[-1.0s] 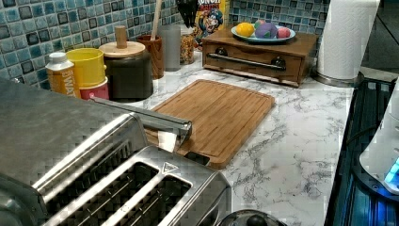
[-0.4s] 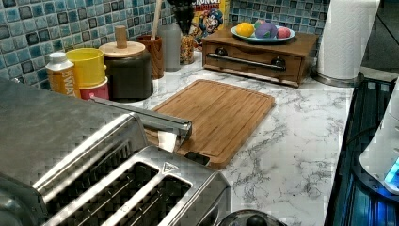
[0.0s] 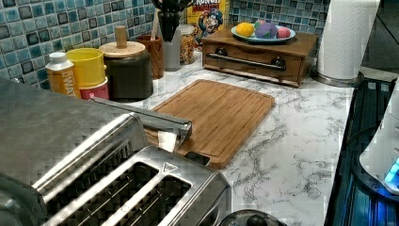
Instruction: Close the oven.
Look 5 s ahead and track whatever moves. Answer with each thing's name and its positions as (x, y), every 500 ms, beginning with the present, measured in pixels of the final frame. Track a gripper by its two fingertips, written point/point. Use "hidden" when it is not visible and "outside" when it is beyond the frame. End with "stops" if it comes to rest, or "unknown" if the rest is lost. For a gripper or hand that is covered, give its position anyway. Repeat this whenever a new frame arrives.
toaster oven door with handle: (129, 133) (129, 133) (129, 133) (129, 133) (129, 133) (129, 133) (129, 133) (129, 133) (129, 133) (127, 131) (119, 127)
black robot gripper: (166, 41)/(170, 41) (156, 51)/(160, 52) (146, 61)/(150, 62) (145, 79)/(149, 80) (149, 102)/(153, 104) (146, 113)/(151, 115) (146, 116)/(150, 118) (145, 117)/(150, 119) (144, 117)/(148, 119) (142, 111)/(147, 113) (132, 99)/(137, 101)

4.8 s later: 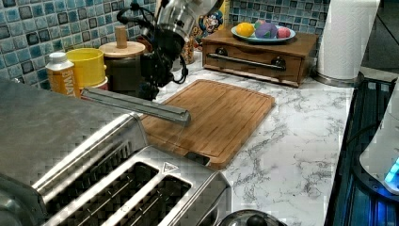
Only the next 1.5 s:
toaster oven door with handle: (125, 129) (111, 124) (96, 122) (90, 121)
black robot gripper: (141, 105)/(146, 107) (118, 91)/(124, 93) (98, 96)/(103, 97) (101, 84)/(106, 86)

